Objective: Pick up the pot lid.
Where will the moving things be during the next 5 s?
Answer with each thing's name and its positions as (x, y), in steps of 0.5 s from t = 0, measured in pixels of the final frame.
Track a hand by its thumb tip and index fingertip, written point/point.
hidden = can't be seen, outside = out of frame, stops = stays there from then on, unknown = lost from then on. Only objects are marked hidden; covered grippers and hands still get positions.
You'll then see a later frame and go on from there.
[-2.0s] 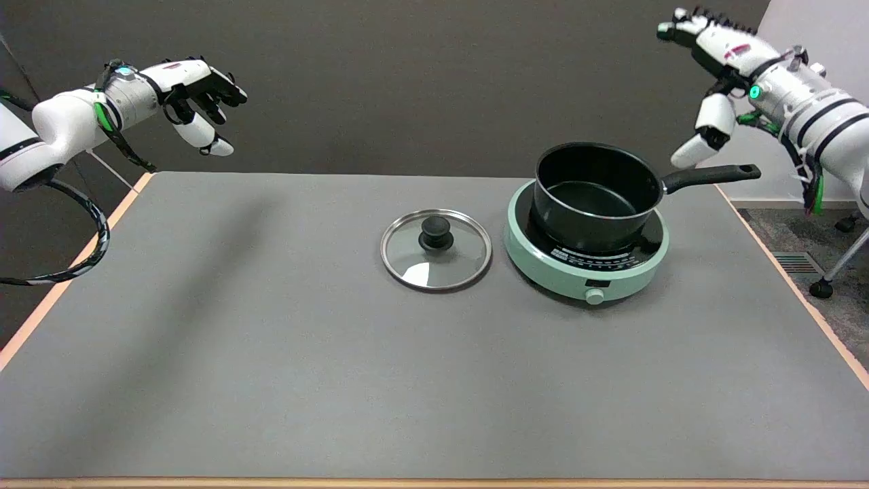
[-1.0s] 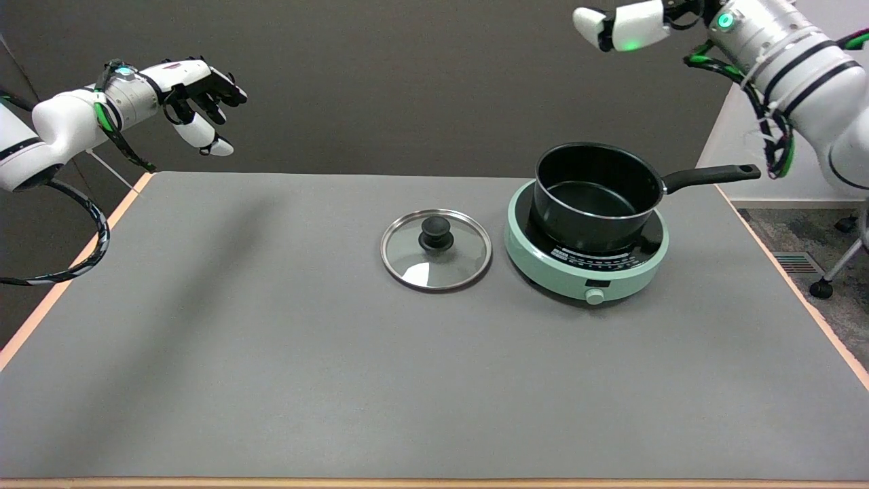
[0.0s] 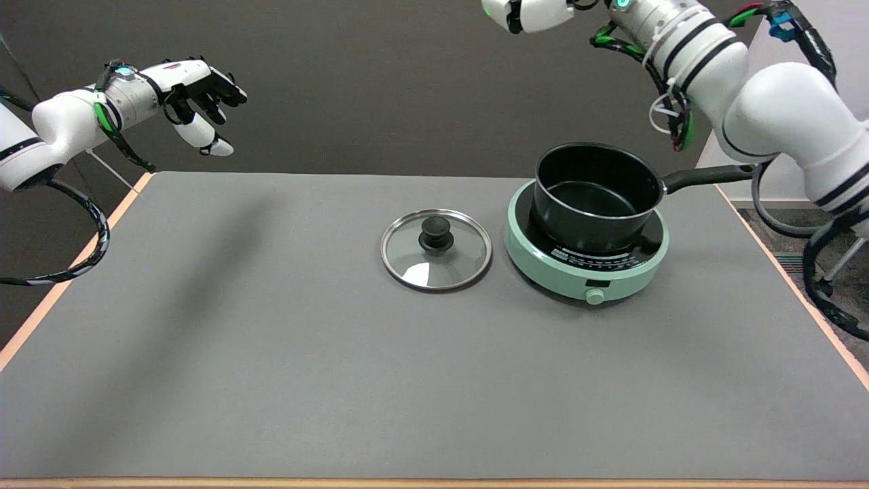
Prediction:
right robot hand: (485, 0)/(486, 0) (478, 0)/(478, 0) (480, 0)/(479, 0) (488, 0)/(487, 0) (500, 0)/(499, 0) (512, 0)/(511, 0) (515, 0)/(514, 0) (480, 22)/(477, 9) (432, 86)/(425, 51) (419, 129)/(409, 90) (414, 167)/(404, 127)

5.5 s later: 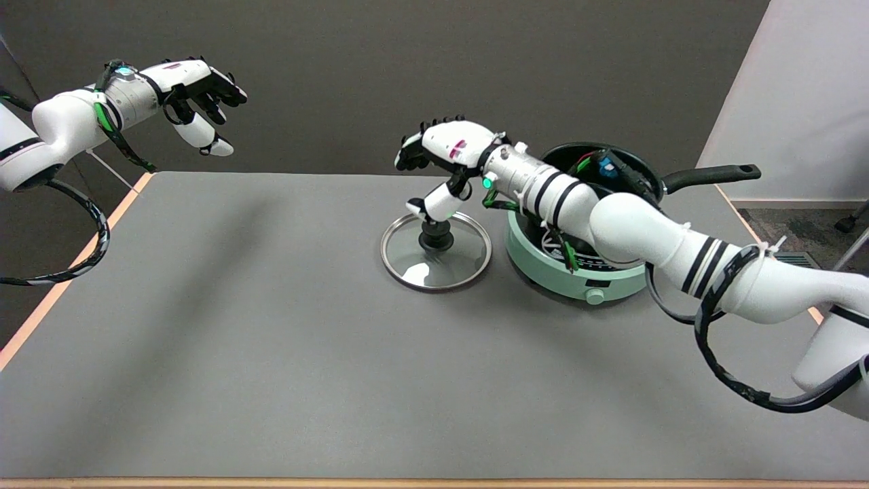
right robot hand: (410, 205)/(398, 164) (411, 218)/(400, 179) (411, 231)/(403, 194) (418, 239)/(410, 203) (422, 244)/(416, 212) (423, 246)/(419, 215) (425, 246)/(421, 218) (426, 247)/(422, 221) (426, 247)/(425, 223) stops

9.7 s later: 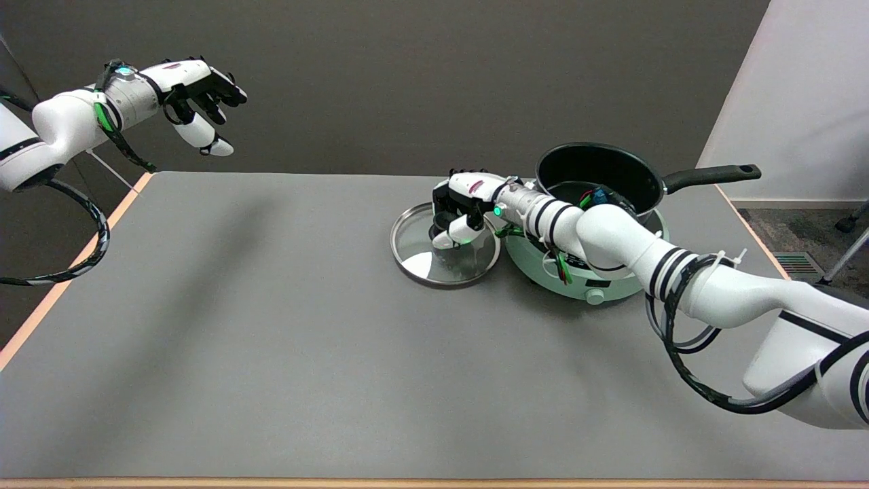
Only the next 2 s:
glass pot lid with black knob: (445, 242) (440, 229) (433, 204) (429, 160) (426, 121)
right robot hand: (434, 243)/(439, 219) (430, 232)/(434, 208) (425, 208)/(429, 182) (422, 165)/(426, 139) (420, 128)/(425, 101)

